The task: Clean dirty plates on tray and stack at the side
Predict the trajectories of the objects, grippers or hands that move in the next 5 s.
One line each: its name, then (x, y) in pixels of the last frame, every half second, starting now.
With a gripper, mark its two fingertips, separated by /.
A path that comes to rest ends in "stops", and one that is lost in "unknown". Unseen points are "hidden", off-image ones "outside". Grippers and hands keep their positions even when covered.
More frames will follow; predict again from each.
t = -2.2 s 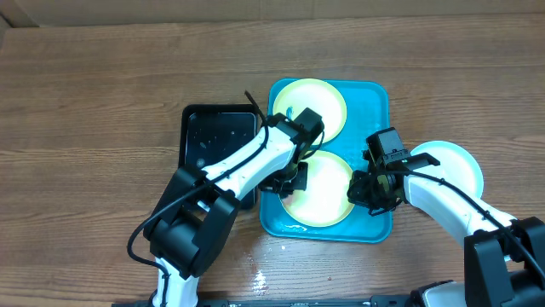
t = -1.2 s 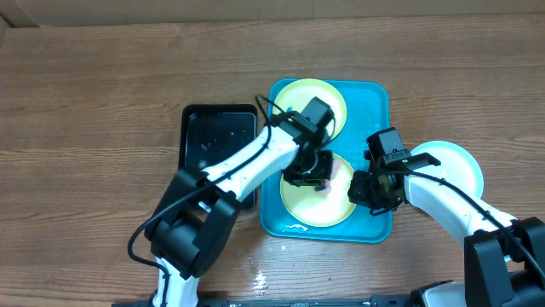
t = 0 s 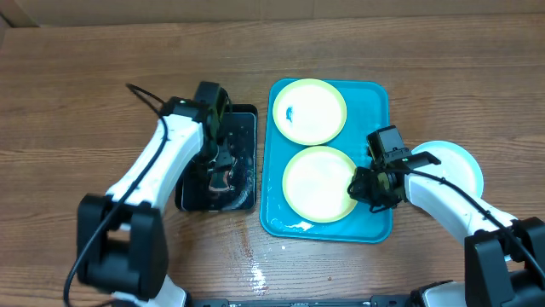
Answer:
yellow plate: (320, 184) (289, 167) (258, 150) (233, 134) (233, 123) (233, 119) (234, 118) (236, 119) (237, 119) (267, 110) (317, 95)
robot's left gripper: (201, 174)/(220, 169) (172, 145)/(219, 131) (166, 149)/(214, 134) stops
robot's right gripper: (358, 195)/(358, 195) (337, 138)/(337, 138) (273, 140)/(273, 140) (282, 128)/(282, 128) (277, 120)/(277, 120) (280, 119)/(280, 119) (280, 118)/(280, 118) (280, 119)/(280, 119) (281, 119)/(281, 119) (289, 126)/(290, 126) (364, 114)/(364, 114)

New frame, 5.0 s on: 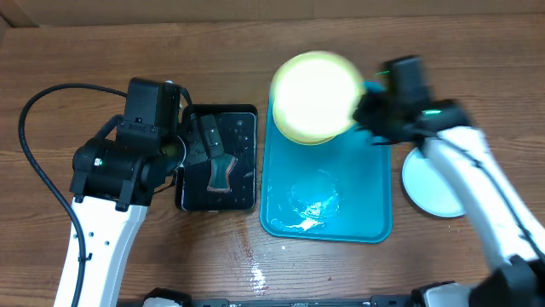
yellow plate: (317, 95) (451, 143) (442, 178) stops
yellow plate: (309, 112) (309, 112) (309, 112) (309, 112) (309, 112) (309, 112) (312, 122) (323, 146) (315, 174) stops
robot's left gripper: (165, 150)/(214, 135) (165, 150)/(214, 135) (166, 150)/(214, 135) (166, 150)/(214, 135) (165, 150)/(214, 135) (166, 150)/(214, 135) (166, 150)/(214, 135) (166, 147)/(214, 132) (177, 150)/(220, 140) (209, 163)/(232, 162) (212, 178)/(227, 177)
robot's right gripper: (364, 114)/(364, 114) (475, 182)/(475, 182) (464, 191)/(473, 210) (382, 118)/(408, 128) (343, 107)/(367, 110) (338, 109)/(352, 110) (346, 126)/(346, 126) (369, 153)/(369, 153) (350, 180)/(356, 182) (358, 156)/(370, 158) (362, 163)/(372, 165)

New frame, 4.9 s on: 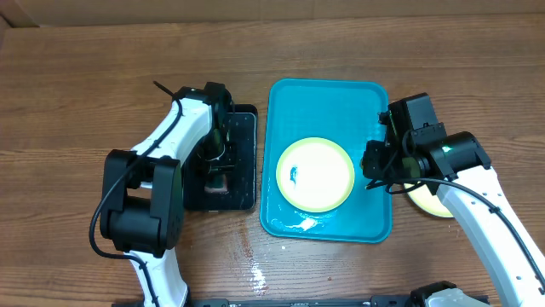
green and pink sponge: (217, 177) (219, 177) (218, 174) (218, 171) (218, 174) (219, 176) (216, 167) (224, 132) (268, 139) (309, 156) (299, 170)
robot's left gripper: (213, 181)/(229, 179) (219, 177)/(220, 177) (215, 162)/(215, 162) (218, 171)/(218, 171) (202, 171)/(232, 170) (220, 175)/(220, 175) (217, 159)/(217, 159) (218, 121)/(218, 121) (288, 124)/(289, 124) (312, 155)/(312, 155) (291, 169)/(291, 169)
robot's right gripper: (363, 165)/(373, 167) (370, 161)/(382, 164) (381, 159)/(396, 165) (375, 167)/(390, 172) (375, 166)/(390, 172) (374, 168)/(389, 173) (360, 171)/(373, 175) (346, 177)/(353, 178) (351, 177)/(351, 177) stops

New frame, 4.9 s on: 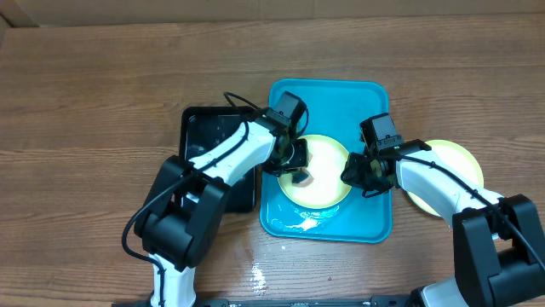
yellow plate: (315, 171) (315, 170) (317, 171) (318, 171) (317, 168) (316, 165) (317, 167) (317, 166) (317, 166) (313, 166) (274, 140)
green and pink sponge: (301, 171) (290, 168) (322, 179) (314, 188) (305, 176) (296, 163) (315, 177) (249, 159) (213, 160) (212, 158) (209, 155)
robot's left gripper: (296, 169)/(296, 168) (284, 162)/(285, 162) (329, 173)/(329, 173) (315, 185)/(316, 185) (280, 167)/(280, 167) (289, 157)/(290, 157) (324, 177)/(325, 177) (254, 149)/(256, 149) (204, 175)/(214, 172) (187, 152)/(215, 145) (143, 126)/(197, 114)
robot's right gripper: (353, 180)/(353, 180) (352, 180)/(352, 180) (355, 181)/(355, 181) (354, 181)/(354, 181) (351, 181)/(351, 181) (350, 181)/(350, 181) (353, 180)/(353, 180) (353, 180)/(353, 180) (353, 180)/(353, 180) (357, 182)/(358, 182) (304, 133)/(304, 133)

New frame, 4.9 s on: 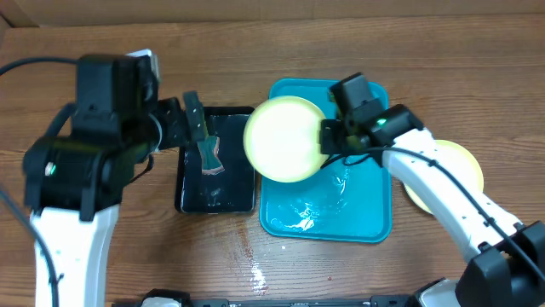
yellow plate: (287, 139) (221, 142) (221, 135) (221, 130) (221, 130) (221, 129) (225, 127) (230, 124) (235, 122) (355, 78) (411, 140)
robot's left gripper: (147, 123)/(199, 111) (142, 135)/(196, 123) (145, 134)/(198, 122) (150, 132)/(201, 119) (154, 130)/(205, 118) (134, 167)/(188, 150) (91, 197)/(150, 172) stops
robot's right gripper: (323, 137)/(323, 137) (267, 133)/(267, 133) (256, 131)/(257, 131) (262, 128)/(262, 128) (265, 127)/(265, 127) (263, 129)/(263, 129) (262, 126)/(262, 126) (257, 120)/(257, 120) (283, 125)/(283, 125) (409, 109)/(409, 109) (494, 199)/(494, 199)

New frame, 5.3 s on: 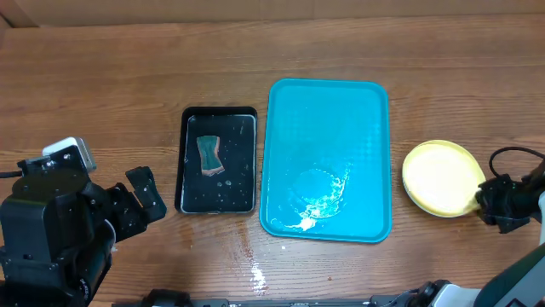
robot's left gripper: (90, 197)/(149, 172) (90, 197)/(149, 172) (90, 197)/(149, 172) (90, 197)/(149, 172) (90, 197)/(149, 172) (90, 197)/(149, 172) (90, 197)/(149, 172) (90, 177)/(147, 152) (133, 165)/(184, 162) (149, 177)/(195, 178) (159, 181)/(201, 180)
robot's right gripper: (471, 202)/(475, 211) (445, 161)/(458, 179) (372, 209)/(403, 208) (408, 176)/(454, 173) (405, 188)/(447, 192) (404, 171)/(445, 172) stops

